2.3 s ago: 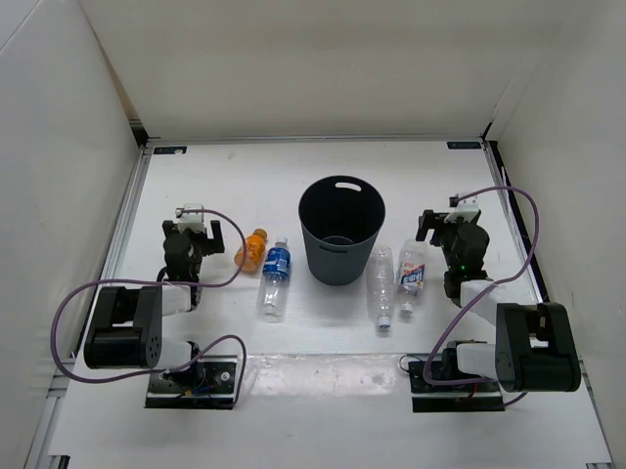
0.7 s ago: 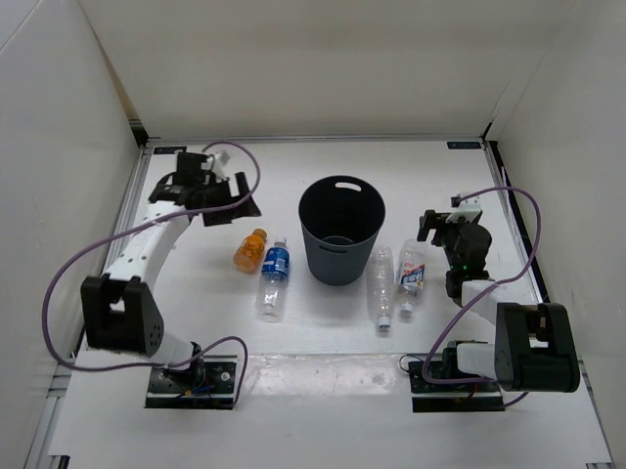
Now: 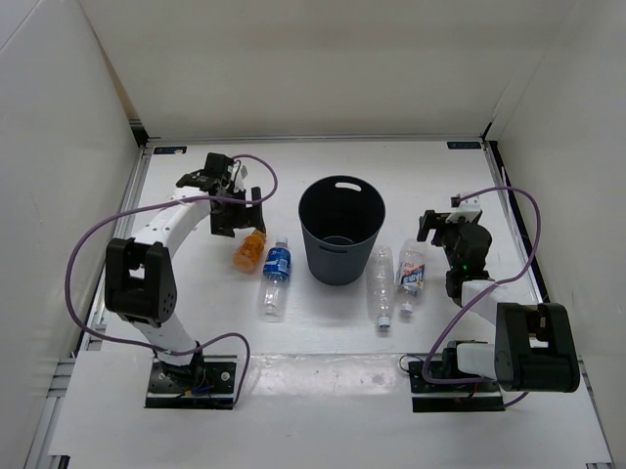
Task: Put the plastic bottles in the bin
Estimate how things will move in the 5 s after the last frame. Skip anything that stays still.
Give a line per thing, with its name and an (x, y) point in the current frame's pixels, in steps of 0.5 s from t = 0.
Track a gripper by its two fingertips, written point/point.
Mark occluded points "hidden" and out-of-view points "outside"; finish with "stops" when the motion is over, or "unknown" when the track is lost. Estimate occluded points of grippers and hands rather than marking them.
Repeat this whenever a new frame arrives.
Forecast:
orange bottle: (250, 250) (246, 244) (243, 235) (288, 174) (327, 172) (341, 219) (333, 243) (332, 243) (337, 243) stops
robot's left gripper: (235, 235)/(264, 230) (237, 250)/(265, 244) (235, 245)/(258, 239) (237, 138)/(262, 132) (323, 194)/(345, 205) (331, 208)/(355, 221) (310, 151)/(343, 166) (202, 146)/(240, 139) (242, 239)/(271, 236) (255, 262)/(283, 261) (264, 271)/(292, 271)

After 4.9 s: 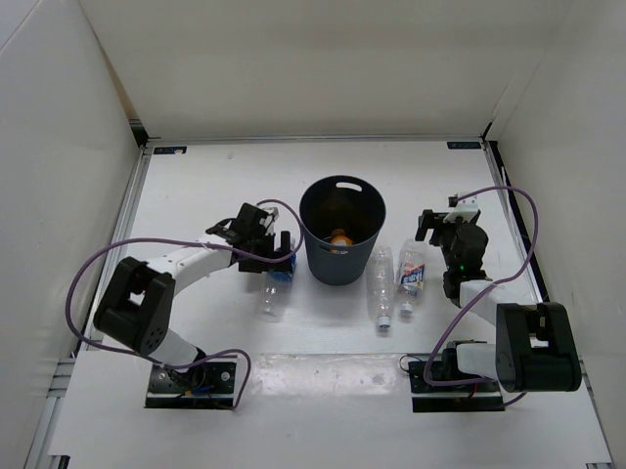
blue-label water bottle: (279, 278) (272, 274) (252, 220) (277, 152) (309, 152) (326, 189) (341, 224) stops
robot's left gripper: (263, 270)/(291, 270) (265, 275)/(291, 276) (243, 231)/(262, 230) (250, 127)/(271, 127) (335, 159)/(353, 167) (344, 180)/(371, 197) (294, 141)/(329, 156) (212, 200)/(248, 201) (198, 225)/(233, 224) (193, 229)/(227, 226) (191, 247)/(225, 243)
robot's right gripper: (422, 216)/(452, 216) (422, 216)/(452, 216) (422, 216)/(452, 216) (422, 216)/(452, 216) (422, 216)/(452, 216) (422, 216)/(452, 216) (422, 216)/(452, 216) (421, 217)/(452, 217) (411, 185)/(444, 177) (421, 241)/(447, 249) (407, 257)/(433, 265)

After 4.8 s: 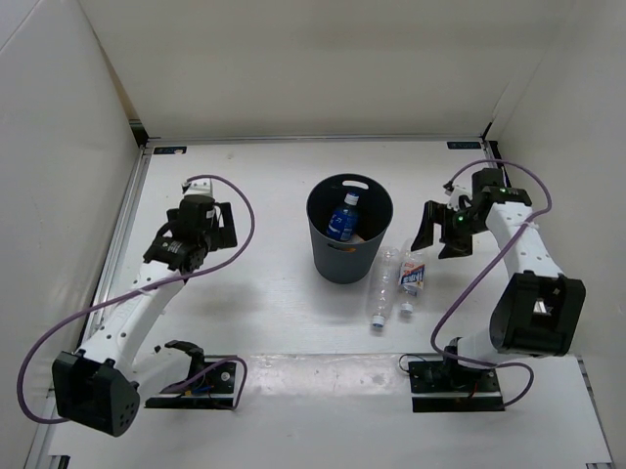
clear bottle with white, blue and orange label: (411, 278) (411, 278) (416, 278) (428, 281) (414, 238) (398, 192) (374, 166) (359, 223) (358, 234) stops
robot's left gripper: (193, 237)/(227, 233) (187, 255)/(222, 249) (188, 267)/(222, 260) (191, 271)/(224, 265) (194, 259)/(227, 254) (201, 252)/(234, 246) (200, 243)/(233, 238) (197, 248)/(229, 242) (198, 249)/(230, 243) (197, 255)/(229, 249) (192, 263)/(225, 259)
robot's right gripper: (412, 249)/(438, 256) (407, 262)/(432, 270) (404, 269)/(430, 275) (415, 276)/(438, 280) (422, 252)/(443, 256) (450, 147)/(475, 152) (357, 163)/(379, 148) (346, 188)/(371, 165) (410, 139)/(445, 136) (405, 212)/(433, 220) (392, 242)/(417, 252)

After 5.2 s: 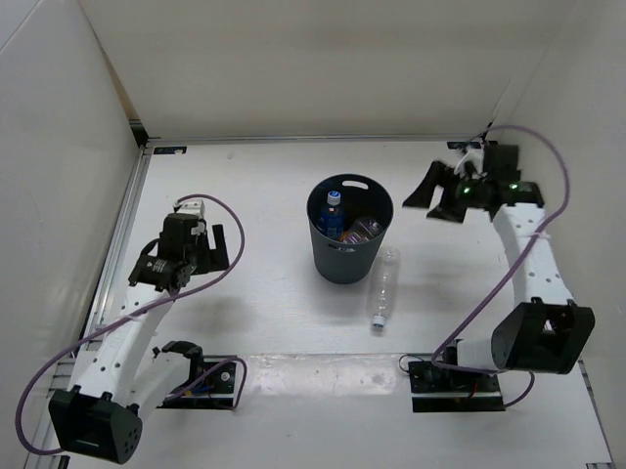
clear unlabelled bottle: (383, 286) (383, 286) (383, 286) (383, 286) (383, 286) (383, 286) (382, 286) (388, 276) (412, 228) (393, 144) (329, 192)
robot's left gripper: (190, 261)/(224, 257) (187, 268)/(221, 263) (185, 266)/(218, 262) (202, 267)/(236, 268) (202, 268)/(236, 269) (207, 272)/(240, 274) (207, 274)/(240, 275) (209, 275)/(241, 277) (207, 270)/(240, 271) stops
robot's right gripper: (404, 202)/(427, 213) (447, 224)/(468, 244) (415, 267)/(438, 284) (406, 276)/(431, 291) (382, 280)/(408, 287) (374, 286)/(399, 294) (364, 286)/(387, 295) (364, 282)/(381, 290) (430, 210)/(447, 221) (384, 135)/(405, 132) (316, 203)/(339, 192)

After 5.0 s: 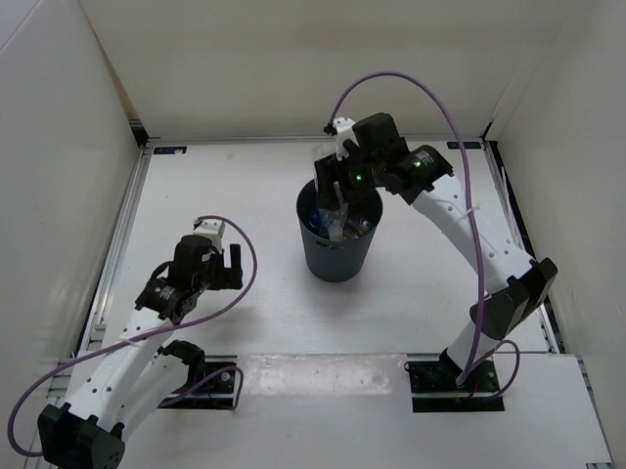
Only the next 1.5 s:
clear unlabelled bottle: (330, 191) (317, 207) stops
robot's right gripper: (316, 203)/(339, 192) (364, 122)/(402, 115) (494, 211)/(521, 233) (456, 245)/(484, 263)

